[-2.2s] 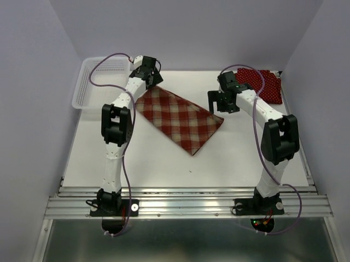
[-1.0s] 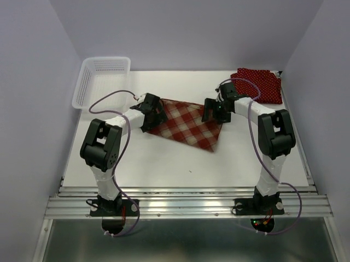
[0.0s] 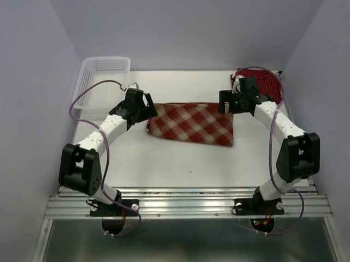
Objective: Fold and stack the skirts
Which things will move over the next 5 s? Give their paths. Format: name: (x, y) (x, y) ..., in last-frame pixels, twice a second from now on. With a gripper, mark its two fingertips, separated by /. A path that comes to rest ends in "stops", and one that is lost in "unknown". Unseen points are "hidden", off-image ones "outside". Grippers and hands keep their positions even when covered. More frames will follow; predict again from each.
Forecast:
red plaid skirt: (192, 123) (192, 123) (192, 123) (193, 123) (185, 124) (184, 124) (179, 125) (178, 126) (178, 125) (186, 122) (192, 125)
robot's left gripper: (139, 118)/(156, 113) (144, 121)/(157, 119) (154, 122)/(159, 121) (155, 122)/(155, 122) (147, 120)/(147, 120) (147, 119)/(147, 119) (149, 114)/(149, 114) (146, 113)/(146, 113) (149, 112)/(149, 112) (180, 104)/(180, 104) (203, 109)/(204, 109)
robot's right gripper: (218, 111)/(235, 110) (218, 114)/(235, 114) (219, 119)/(236, 118) (217, 121)/(234, 120) (194, 127)/(195, 128) (177, 131)/(178, 131) (171, 133)/(171, 134) (204, 121)/(205, 121) (211, 129)/(211, 129) (207, 129)/(208, 129) (207, 129)/(207, 129)

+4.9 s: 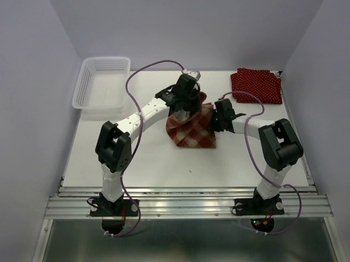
red plaid skirt: (192, 124) (195, 126) (196, 128) (196, 128) (196, 128) (196, 128) (196, 128) (196, 126) (198, 128) stops
robot's left gripper: (200, 108)/(201, 108) (211, 111)/(211, 111) (207, 116)/(215, 116) (209, 109)/(226, 113) (160, 105)/(178, 101) (162, 136)/(178, 132) (172, 138)/(182, 135) (178, 137)/(178, 137) (168, 141)/(179, 139) (167, 119)/(183, 118) (163, 119)/(179, 116)
robot's right gripper: (207, 129)/(208, 129) (207, 130)/(208, 130) (220, 121)/(226, 123) (222, 119)/(240, 123) (193, 129)/(207, 118) (193, 127)/(206, 117) (199, 123)/(201, 123) (200, 115)/(201, 115) (210, 134)/(223, 135) (203, 116)/(217, 115) (196, 136)/(208, 140)

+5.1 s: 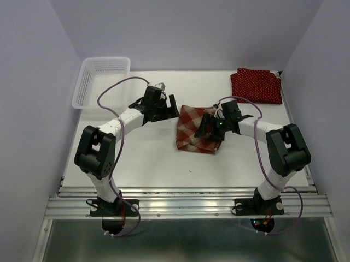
red plaid skirt: (199, 129) (199, 127) (193, 128) (186, 130) (182, 131) (182, 131) (182, 131) (182, 131) (182, 131) (181, 131) (182, 128)
robot's left gripper: (164, 118)/(180, 115) (181, 101)/(195, 100) (184, 110)/(197, 109) (164, 135)/(179, 131) (156, 136)/(172, 131) (157, 121)/(173, 116) (158, 123)/(164, 121) (150, 112)/(165, 108) (126, 112)/(143, 104) (128, 123)/(145, 114) (128, 123)/(145, 115)
robot's right gripper: (195, 136)/(208, 140) (198, 132)/(212, 131) (189, 160)/(202, 157) (202, 140)/(215, 140) (205, 127)/(218, 126) (183, 128)/(193, 125) (190, 132)/(200, 133) (196, 118)/(209, 117) (200, 129)/(214, 129) (194, 128)/(206, 129) (198, 129)/(199, 129)

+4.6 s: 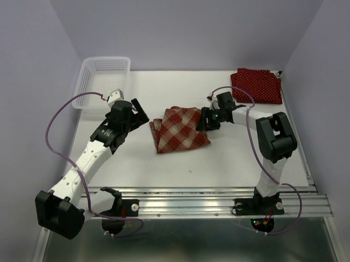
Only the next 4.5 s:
red plaid skirt: (180, 130) (182, 127) (214, 98) (233, 81) (240, 73) (248, 73) (255, 79) (258, 81) stops
robot's left gripper: (129, 123)/(145, 115) (127, 124)/(143, 115) (124, 122)/(141, 114) (124, 120)/(140, 112) (123, 120)/(140, 111) (124, 120)/(141, 111) (127, 119)/(144, 111) (131, 115)/(148, 108) (131, 110)/(147, 103) (132, 113)/(148, 107)
robot's right gripper: (196, 129)/(202, 130) (202, 121)/(202, 121) (227, 88)/(227, 87) (246, 71)/(247, 70) (252, 56)/(253, 56) (267, 64)/(267, 63) (275, 76)/(276, 76) (271, 71)/(289, 72) (265, 59)/(282, 64) (255, 81)/(269, 85)

